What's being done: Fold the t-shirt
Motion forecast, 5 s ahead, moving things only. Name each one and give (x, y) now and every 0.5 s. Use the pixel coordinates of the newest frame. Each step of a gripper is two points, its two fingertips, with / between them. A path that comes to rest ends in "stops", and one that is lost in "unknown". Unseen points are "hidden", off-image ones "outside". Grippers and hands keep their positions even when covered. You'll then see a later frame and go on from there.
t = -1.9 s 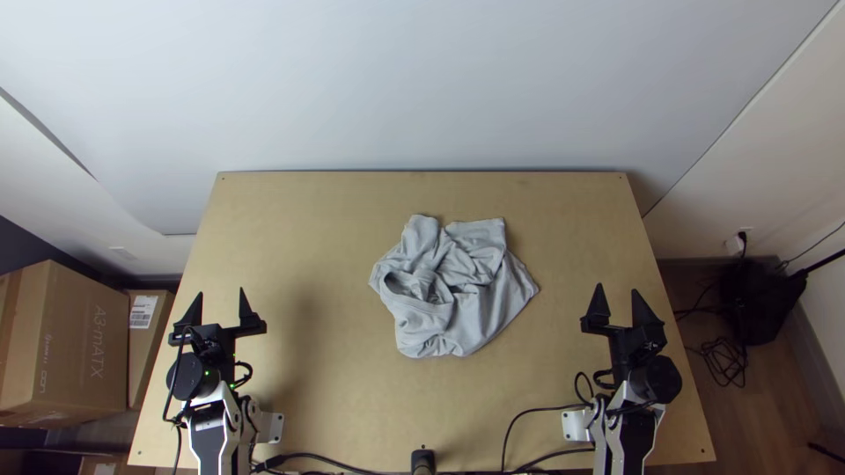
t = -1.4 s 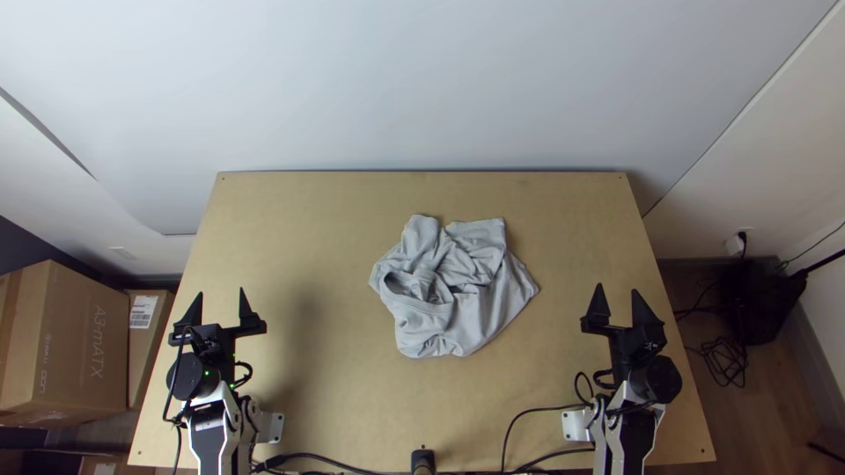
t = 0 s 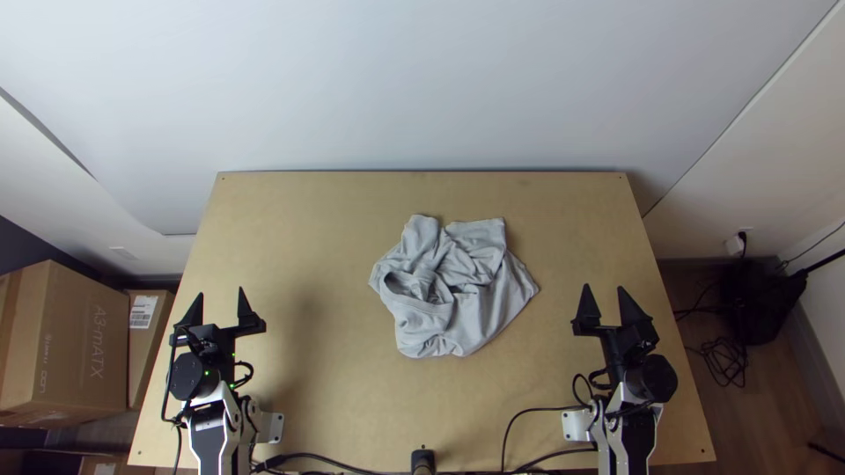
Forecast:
robot's left gripper: (205, 292)/(249, 287) (197, 294)/(241, 288) (155, 262)/(206, 254) (149, 268)/(201, 257) (152, 277)/(203, 265) (146, 280)/(198, 266) stops
robot's right gripper: (584, 283)/(621, 286) (597, 274)/(635, 274) (598, 216)/(642, 206) (478, 169)/(520, 153) (381, 221)/(420, 209) (357, 257)/(392, 250) (357, 272)/(391, 266) (355, 271)/(388, 265) (359, 265)/(391, 257) (365, 271)/(397, 261) (375, 232)/(412, 226)

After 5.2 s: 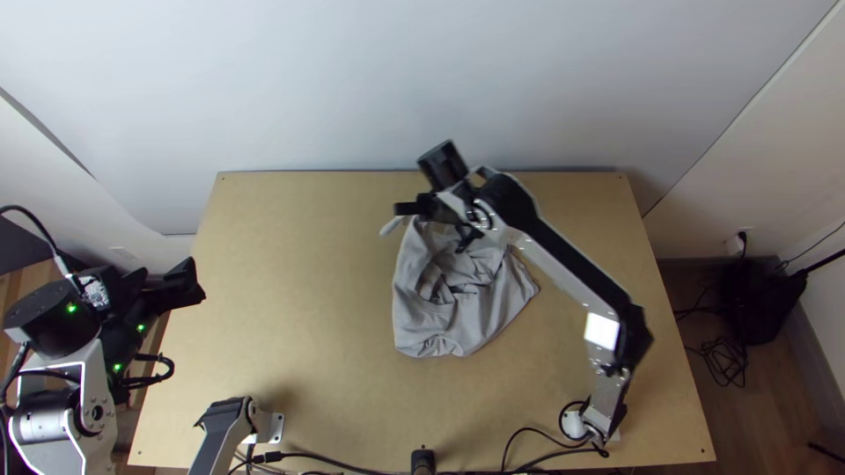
light grey t-shirt: (457, 284) (470, 286) (475, 294) (478, 302) (479, 304) (479, 306) (479, 306) (472, 298) (463, 288) (454, 278) (448, 277)
robot's left gripper: (149, 269)/(201, 258) (213, 237)/(259, 238) (313, 228)/(350, 243) (383, 229)/(415, 248) (451, 234)/(480, 256) (497, 235)/(525, 258) (497, 251)/(522, 274) (465, 198)/(497, 216) (363, 194)/(399, 207) (386, 248)/(414, 271) (402, 257)/(428, 281)
robot's right gripper: (401, 205)/(442, 203) (488, 211)/(532, 214) (539, 289)/(582, 287) (525, 375)/(560, 360) (521, 402)/(552, 378) (520, 403)/(551, 378) (520, 400)/(551, 376) (522, 364)/(556, 346) (526, 305)/(564, 291) (530, 303)/(568, 289) (541, 302)/(581, 292)

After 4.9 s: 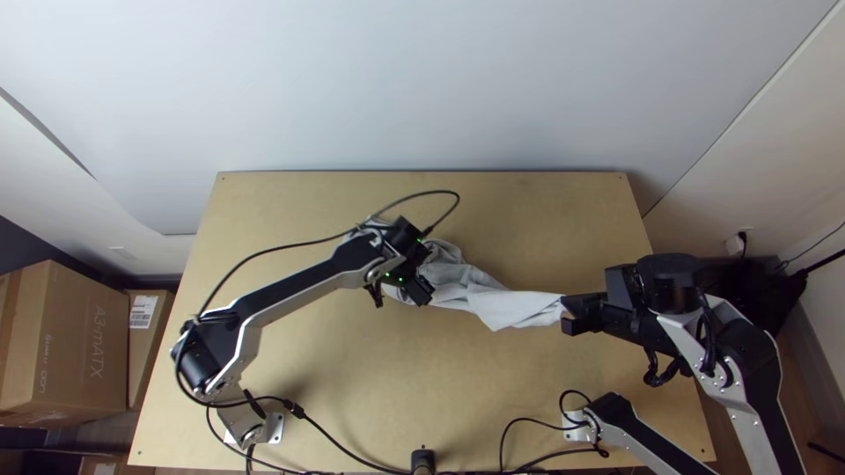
light grey t-shirt: (449, 277) (445, 277) (445, 277) (445, 277) (445, 277) (447, 275) (456, 249) (448, 208) (436, 165) (437, 228) (432, 365)
robot's left gripper: (407, 268)/(432, 294) (356, 221)/(386, 234) (377, 232)/(406, 247) (389, 231)/(419, 247) (389, 234)/(418, 250) (384, 235)/(413, 251) (307, 173)/(346, 178) (191, 102)/(241, 92) (110, 72)/(167, 53) outside outside/(32, 220)
robot's right gripper: (541, 302)/(581, 292) (538, 299)/(577, 290) (540, 297)/(579, 289) (539, 297)/(578, 290) (539, 296)/(578, 289) (543, 289)/(582, 283) (556, 226)/(595, 229) (593, 95)/(639, 99) (613, 55)/(666, 56) outside (760, 189)/(785, 175)

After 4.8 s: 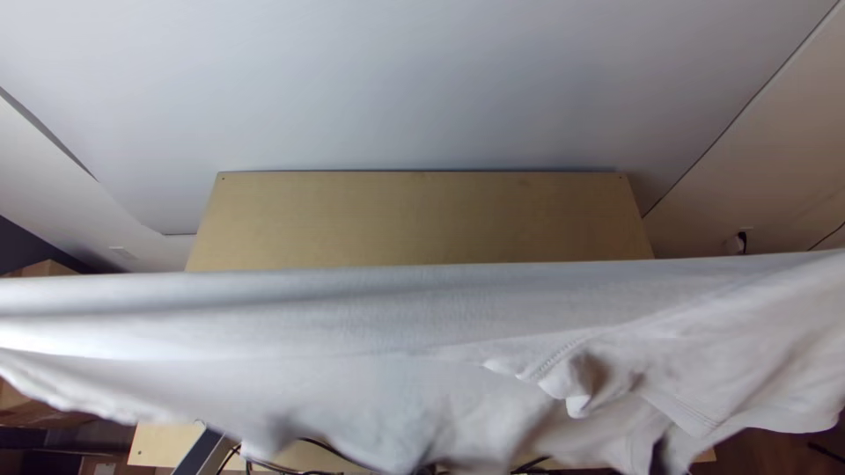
light grey t-shirt: (449, 363) (407, 369) (407, 354) (412, 310) (413, 287) (412, 278) stops
robot's left gripper: outside (211, 264)/(255, 265) (255, 236)/(290, 232) (272, 191)/(304, 185) (284, 162)/(313, 156) (280, 156)/(309, 147) (248, 160)/(278, 146) (194, 196)/(232, 183) (187, 206)/(227, 195) (183, 209)/(224, 199) (214, 269)/(254, 276)
robot's right gripper: outside (554, 240)/(585, 241) (514, 221)/(542, 228) (515, 173)/(542, 185) (514, 150)/(539, 163) (531, 136)/(556, 152) (581, 188)/(610, 212) (546, 315)/(578, 333) (524, 333)/(555, 347) (513, 324)/(543, 335) (507, 321)/(538, 330)

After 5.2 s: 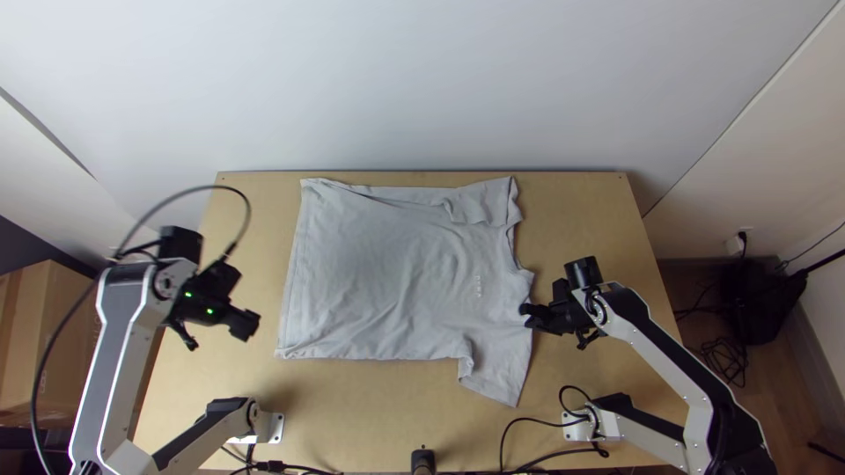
light grey t-shirt: (412, 278) (413, 278) (415, 277) (417, 276) (412, 250) (401, 199) (391, 142) (416, 171) (393, 279) (408, 333) (417, 340)
robot's left gripper: (227, 311)/(262, 329) (257, 339)/(283, 361) (267, 342)/(292, 365) (273, 345)/(297, 366) (246, 279)/(280, 292) (180, 179)/(227, 181) (86, 62)/(145, 53) outside outside (240, 252)/(277, 251) (267, 226)/(298, 223)
robot's right gripper: (510, 319)/(540, 328) (513, 315)/(543, 325) (514, 314)/(544, 324) (523, 309)/(553, 321) (536, 283)/(567, 295) (552, 179)/(589, 184) (589, 33)/(640, 37) (779, 72)/(823, 70) (797, 127)/(834, 113) (518, 237)/(551, 236) (498, 214)/(526, 221)

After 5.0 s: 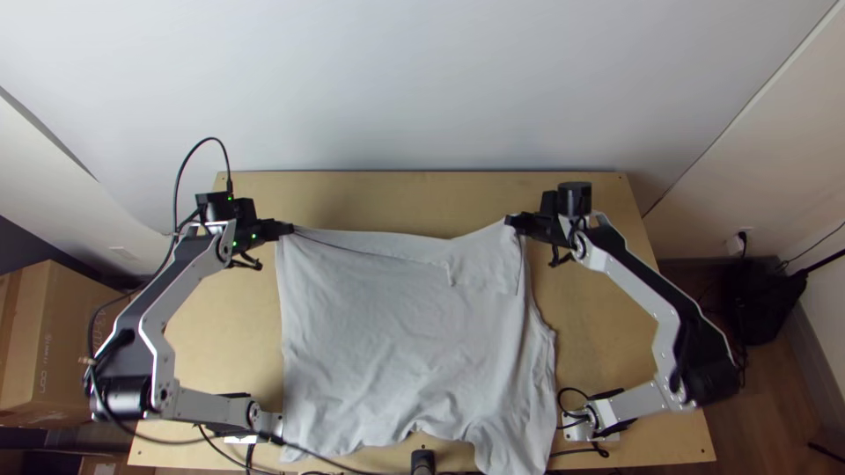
light grey t-shirt: (417, 340) (421, 296) (422, 277) (424, 285) (425, 293) stops
robot's left gripper: (267, 226)/(298, 223) (276, 196)/(305, 192) (278, 190)/(308, 184) (282, 202)/(311, 194) (279, 226)/(310, 219) (280, 248)/(310, 241) (273, 247)/(305, 241) (263, 251)/(296, 246) (263, 259)/(297, 258) (272, 292)/(306, 301) (276, 353)/(305, 376)
robot's right gripper: (498, 214)/(526, 221) (503, 179)/(529, 189) (502, 165)/(528, 177) (511, 187)/(538, 201) (516, 203)/(545, 217) (515, 226)/(543, 239) (534, 242)/(565, 257) (545, 313)/(578, 329) (533, 343)/(568, 355) (524, 354)/(558, 362) (526, 342)/(561, 350)

